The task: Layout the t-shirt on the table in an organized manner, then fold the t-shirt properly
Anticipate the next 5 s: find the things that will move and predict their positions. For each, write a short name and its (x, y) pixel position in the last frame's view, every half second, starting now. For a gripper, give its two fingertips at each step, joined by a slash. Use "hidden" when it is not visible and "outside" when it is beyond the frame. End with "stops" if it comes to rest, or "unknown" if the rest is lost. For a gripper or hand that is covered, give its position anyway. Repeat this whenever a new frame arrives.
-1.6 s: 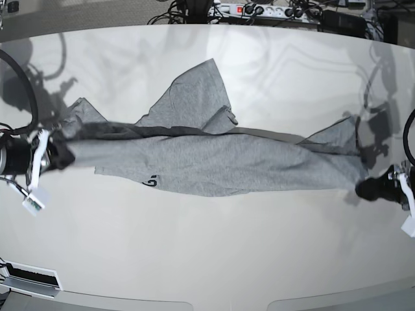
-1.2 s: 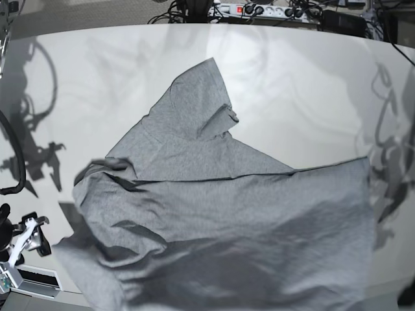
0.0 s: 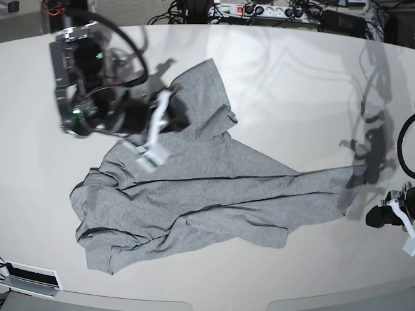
grey t-shirt: (196, 183) (195, 183) (186, 174) (156, 139) (152, 136) (152, 136) (153, 136) (153, 137) (165, 148) (174, 155) (181, 158)
robot's left gripper: (374, 218)/(374, 218) (374, 220)/(374, 220) (374, 220)/(374, 220) (374, 218)/(374, 218) (348, 211)/(348, 211) (283, 191)/(267, 184) (266, 171)/(250, 165) (257, 184)/(248, 181) (279, 232)/(279, 232) (350, 263)/(350, 263) (382, 264)/(363, 265)
robot's right gripper: (189, 125)/(188, 125) (185, 93)/(185, 94) (100, 84)/(99, 85) (69, 48)/(68, 49) (69, 110)/(68, 110) (79, 105)/(66, 113) (78, 102)/(65, 110) stops

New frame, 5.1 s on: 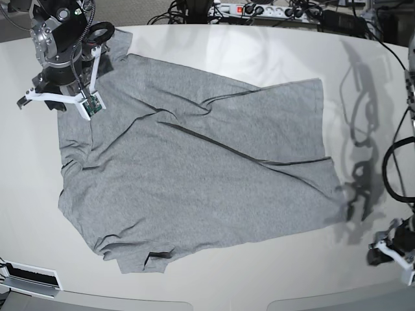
grey t-shirt: (183, 159) (183, 159) (183, 159) (183, 159) (183, 159) (183, 159) (183, 159) (183, 158) (183, 156) (180, 149) (180, 149)
robot's left gripper: (387, 255)/(374, 257) (327, 196)/(327, 196) (284, 125)/(284, 125) (292, 133)/(291, 133) (281, 120)/(280, 120) (277, 126)/(276, 126) (275, 126)/(275, 126) (269, 129)/(269, 128) (287, 146)/(287, 145) (295, 149)/(295, 149) (262, 117)/(262, 116)
robot's right gripper: (80, 102)/(66, 111) (83, 130)/(69, 138) (109, 126)/(100, 132) (128, 100)/(127, 101) (168, 89)/(168, 89) (215, 91)/(214, 92) (209, 96)/(208, 97) (206, 80)/(205, 81) (200, 50)/(199, 51) (185, 64)/(185, 65) (217, 70)/(217, 71)

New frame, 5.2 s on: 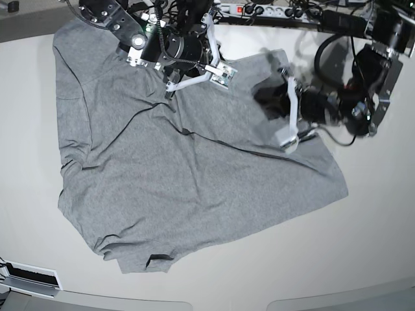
robot's left gripper: (265, 100)/(265, 100) (261, 89)/(261, 89) (251, 107)/(251, 106) (280, 126)/(280, 126) (280, 111)/(280, 110) (274, 67)/(274, 67) (281, 88)/(272, 69) (256, 70)/(256, 68) (262, 103)/(262, 102) (279, 105)/(276, 77) (276, 126)/(276, 125)
robot's right gripper: (223, 66)/(222, 67) (209, 71)/(208, 72) (213, 57)/(213, 58) (188, 65)/(188, 66) (233, 56)/(233, 57) (235, 71)/(235, 72) (231, 74)/(231, 75) stops

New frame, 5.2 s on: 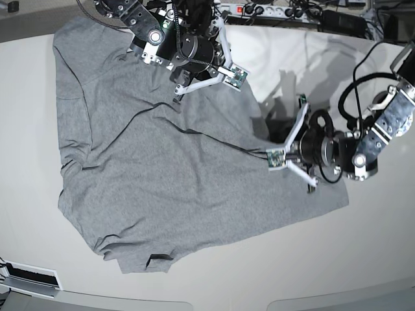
robot's left gripper: (280, 143)/(280, 141) (272, 142)/(272, 140) (267, 141)/(267, 139) (272, 165)/(265, 146) (308, 210)/(295, 188) (321, 192)/(304, 175) (360, 201)/(341, 190) (357, 185)/(338, 174) stops
robot's right gripper: (232, 73)/(231, 74) (254, 82)/(254, 83) (278, 98)/(277, 99) (236, 128)/(235, 128) (230, 166)/(229, 166) (277, 127)/(270, 136) (246, 147)/(229, 163) (218, 162)/(202, 171) (246, 176)/(229, 187) (265, 130)/(249, 141) (258, 152)/(240, 164)

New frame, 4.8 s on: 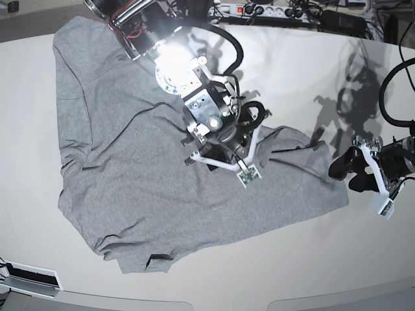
grey t-shirt: (179, 156) (179, 156) (179, 156) (179, 156) (185, 148) (196, 143) (196, 139) stops
robot's left gripper: (358, 184)/(339, 173) (358, 184)/(339, 173) (358, 184)/(339, 173) (357, 184)/(338, 173) (356, 185)/(338, 174) (356, 185)/(338, 174) (336, 170)/(333, 168) (308, 142)/(307, 142) (334, 150)/(333, 150) (345, 172)/(345, 172) (296, 138)/(296, 138)
robot's right gripper: (253, 149)/(235, 160) (264, 148)/(246, 161) (248, 144)/(231, 155) (255, 171)/(252, 173) (298, 95)/(297, 98) (338, 56)/(336, 66) (295, 108)/(286, 131) (216, 156)/(215, 157) (148, 159)/(147, 160) (122, 169)/(121, 170) (124, 172)/(123, 172)

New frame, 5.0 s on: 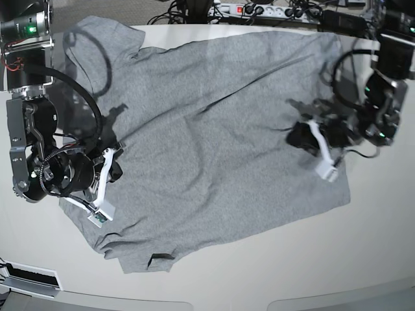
grey t-shirt: (197, 139) (223, 138) (244, 137) (244, 137) (244, 137) (244, 137) (244, 137) (241, 137) (238, 137) (236, 136) (235, 136)
robot's left gripper: (296, 138)/(296, 138) (348, 152)/(348, 152) (365, 175)/(365, 175) (362, 171)/(362, 171) (361, 171)/(361, 171) (361, 171)/(360, 171) (358, 171)/(358, 171) (358, 171)/(358, 171) (358, 170)/(358, 170) (358, 170)/(357, 170) (343, 169)/(343, 169)
robot's right gripper: (124, 172)/(123, 172) (124, 171)/(123, 172) (151, 164)/(133, 177) (171, 132)/(148, 141) (162, 125)/(139, 132) (170, 119)/(147, 127) (162, 118)/(160, 119) (141, 140)/(139, 141) (88, 132)/(86, 132) (84, 107)/(76, 109) (75, 129)/(58, 134)

